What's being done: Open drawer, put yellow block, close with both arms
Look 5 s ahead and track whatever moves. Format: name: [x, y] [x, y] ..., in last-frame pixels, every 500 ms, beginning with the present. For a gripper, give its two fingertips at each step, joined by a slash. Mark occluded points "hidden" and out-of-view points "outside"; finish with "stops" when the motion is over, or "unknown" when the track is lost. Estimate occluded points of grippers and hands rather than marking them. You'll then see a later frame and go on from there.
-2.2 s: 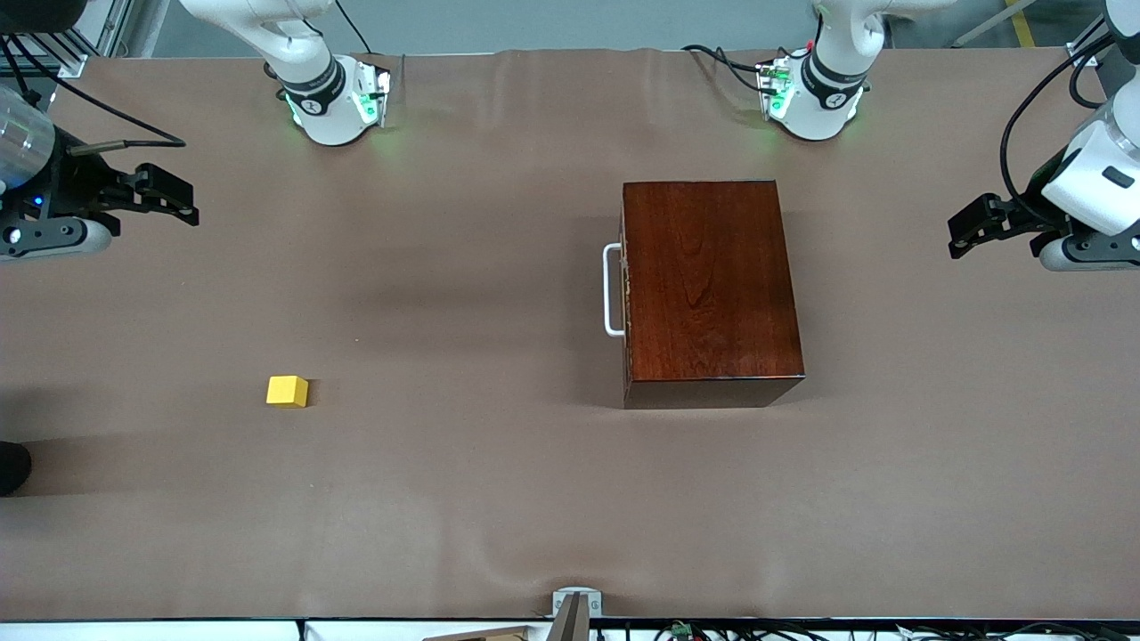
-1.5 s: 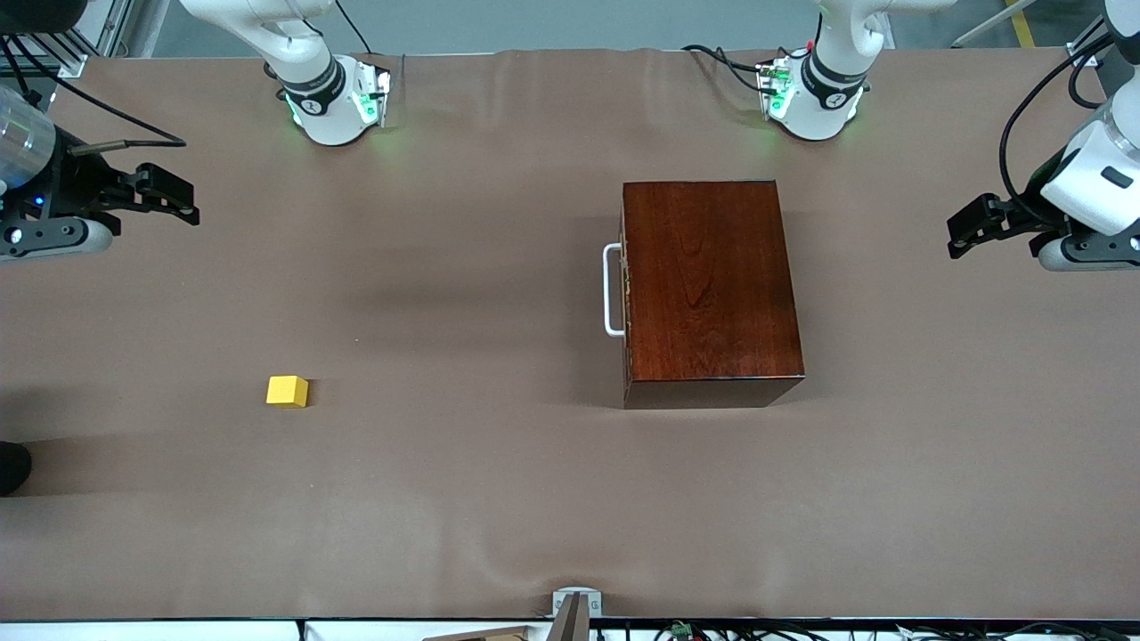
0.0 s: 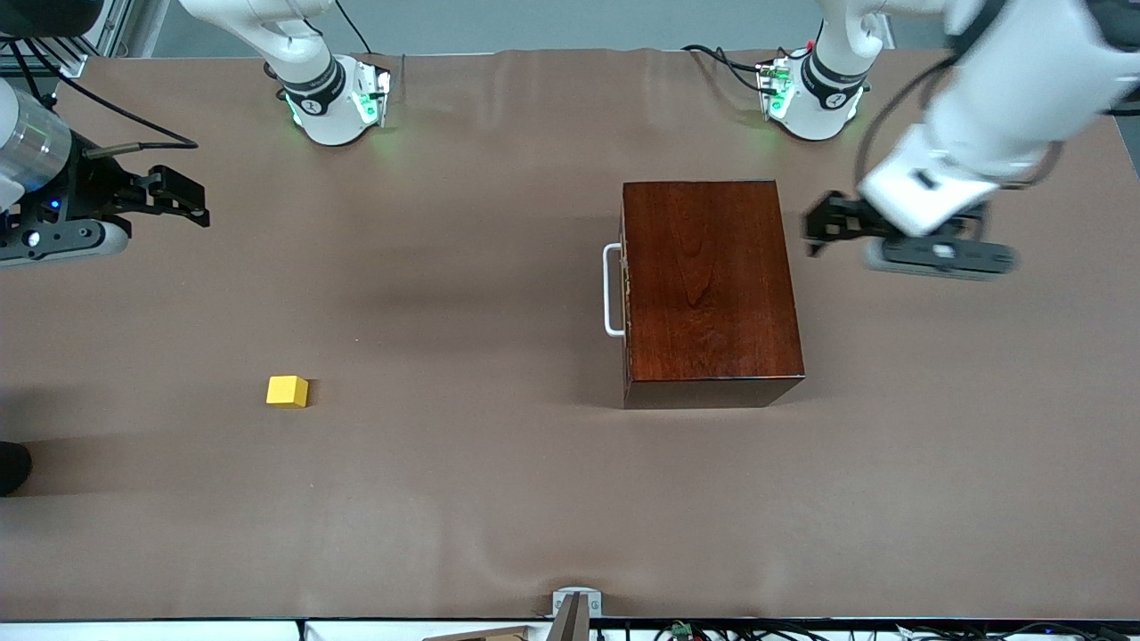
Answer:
robot's left gripper: [814, 251]/[885, 259] [670, 224]/[739, 224] [577, 234]/[639, 226] [546, 280]/[601, 268] [544, 287]/[595, 279] [556, 285]/[606, 277] [568, 289]/[616, 279] [564, 291]/[612, 280] [561, 295]/[609, 285] [547, 295]/[595, 287] [535, 296]/[584, 289]
robot's right gripper: [134, 231]/[205, 219] [134, 231]/[206, 220] [135, 231]/[206, 220] [136, 231]/[207, 220] [136, 230]/[207, 219] [136, 231]/[207, 220] [166, 275]/[232, 266] [215, 317]/[273, 314] [245, 365]/[298, 363] [259, 389]/[308, 386] [253, 391]/[301, 388]

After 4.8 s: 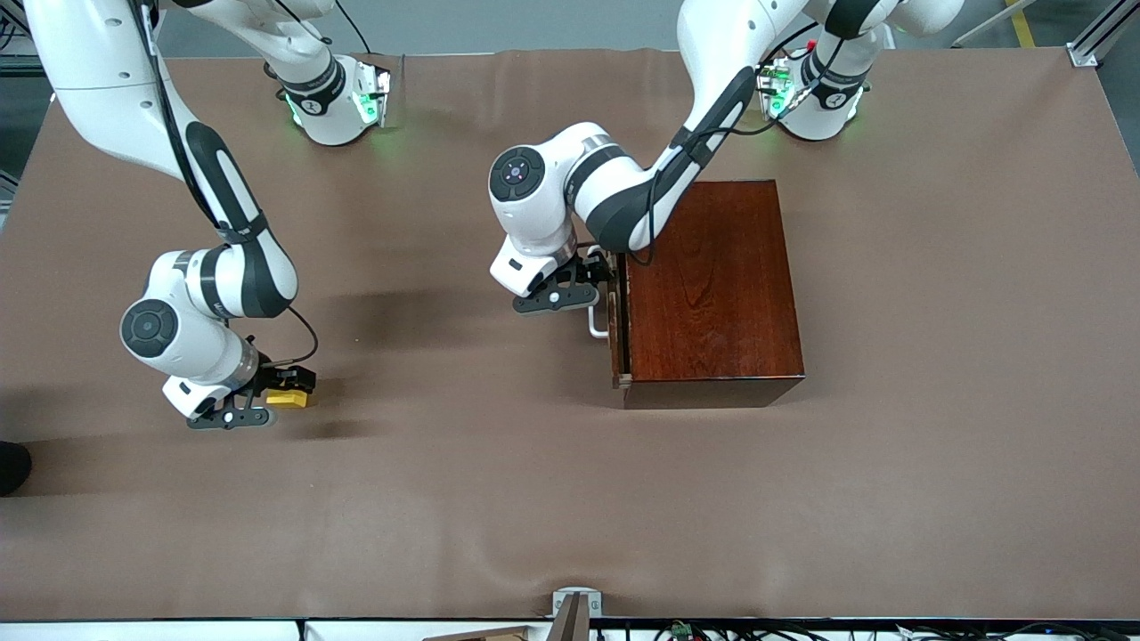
yellow block: [287, 390] [286, 391] [281, 396] [272, 398] [263, 397] [252, 398] [248, 401] [246, 405] [257, 410] [319, 406] [441, 369]
wooden drawer with white handle: [682, 292] [673, 292] [670, 292] [658, 292] [638, 292] [630, 292] [620, 292] stops
robot's left gripper: [544, 295]/[592, 287] [532, 296]/[581, 289] [531, 295]/[580, 290] [510, 294]/[559, 294] [494, 293]/[545, 294] [490, 292]/[541, 294] [475, 286]/[525, 290] [478, 298]/[531, 300] [588, 285]/[654, 273] [822, 277]/[895, 263] [909, 278]/[975, 261]
robot's right gripper: [259, 391]/[306, 388] [258, 390]/[303, 387] [264, 397]/[291, 395] [258, 401]/[286, 399] [244, 401]/[274, 396] [233, 401]/[264, 394] [231, 405]/[262, 396] [224, 407]/[256, 396] [229, 414]/[258, 395] [300, 419]/[318, 388] [436, 383]/[441, 349]

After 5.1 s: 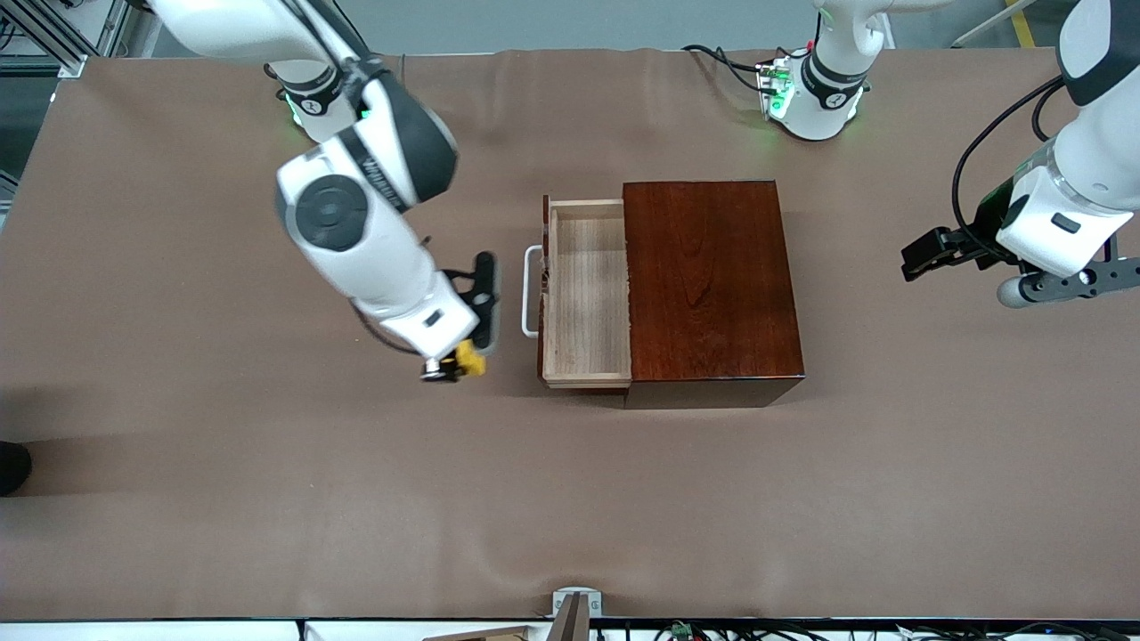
yellow block: [468, 360] [556, 306] [567, 301] [577, 306] stops
robot's left gripper: [909, 275]/[977, 264] [915, 271]/[987, 274] [916, 272]/[987, 275] [923, 278]/[994, 279] [923, 280]/[994, 281] [919, 280]/[990, 280] [893, 280]/[963, 281] [810, 248]/[878, 258] [668, 171]/[730, 203] [536, 168]/[563, 223] [492, 239]/[501, 292]
robot's right gripper: [461, 370]/[463, 337] [552, 314]/[547, 283] [570, 308]/[564, 279] [582, 312]/[576, 284] [584, 320]/[573, 276] [571, 312]/[561, 263] [440, 385]/[452, 328] [269, 403]/[305, 345] [163, 393]/[216, 342] [113, 341]/[183, 310] [115, 255]/[184, 243]

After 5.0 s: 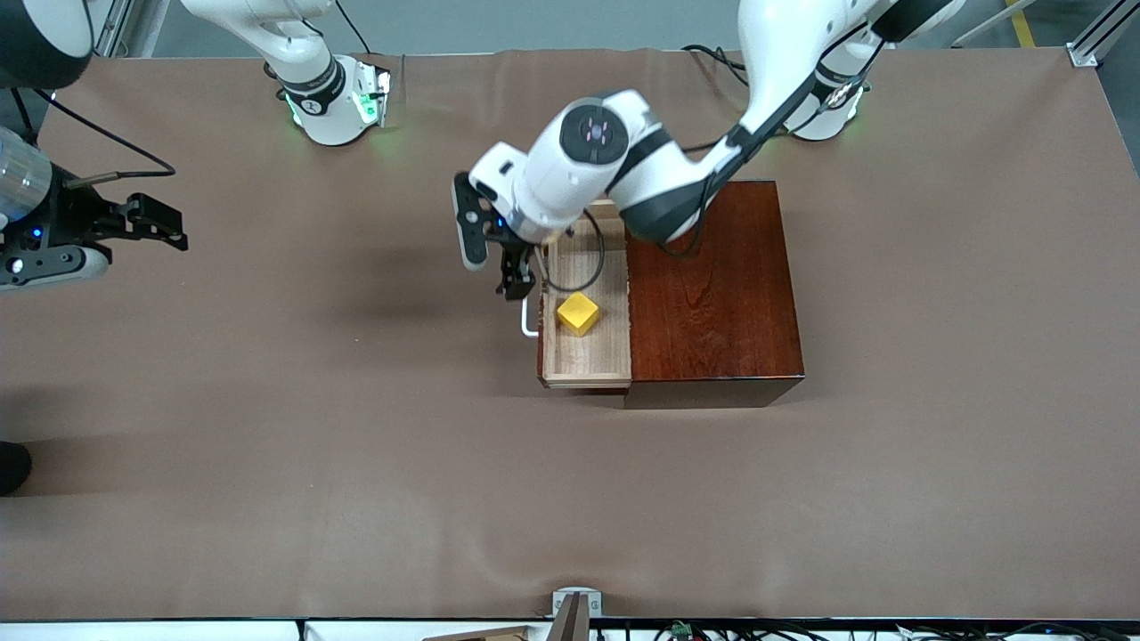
wooden drawer with white handle: [615, 292] [615, 292] [615, 292] [617, 292] [635, 292] [673, 292] [692, 292] stops
robot's left gripper: [490, 235]/[501, 288] [505, 263]/[507, 311] [522, 269]/[522, 316] [535, 271]/[533, 318] [555, 269]/[555, 317] [584, 270]/[584, 318] [618, 271]/[621, 320] [575, 282]/[591, 327] [567, 286]/[613, 318] [746, 310]/[821, 327] [883, 280]/[961, 286]
robot's right gripper: [113, 259]/[182, 245] [84, 238]/[155, 231] [74, 231]/[146, 226] [73, 229]/[145, 225] [73, 229]/[145, 225] [76, 227]/[148, 223] [77, 231]/[149, 227] [79, 237]/[151, 233] stops

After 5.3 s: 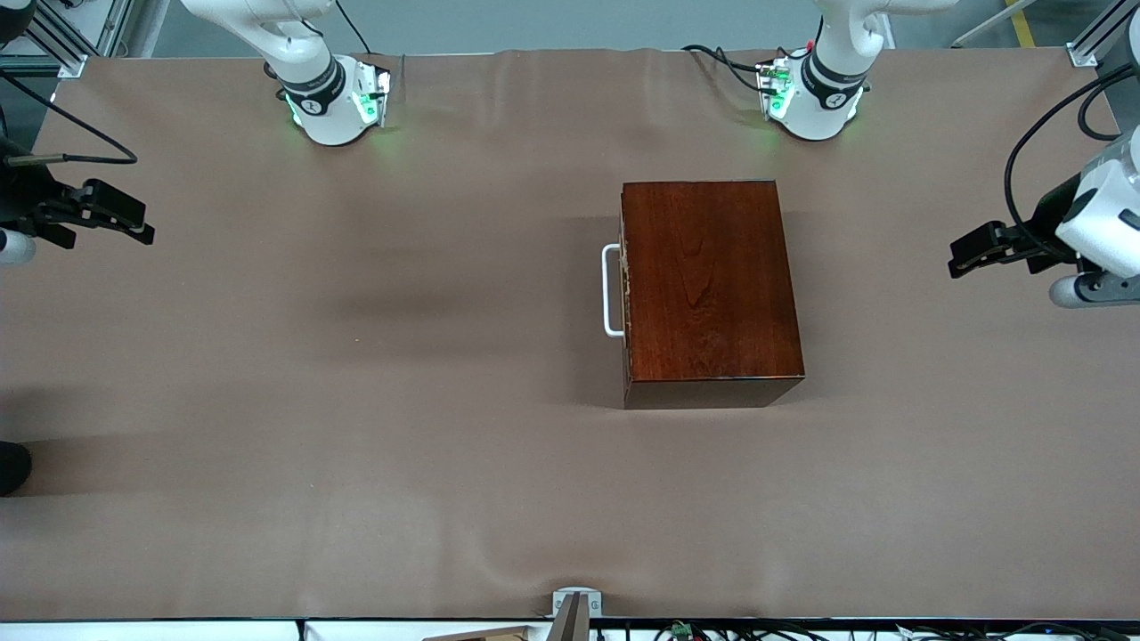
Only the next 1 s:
robot's left gripper: [954, 272]/[1028, 267] [946, 250]/[1019, 248] [944, 252]/[1018, 251]

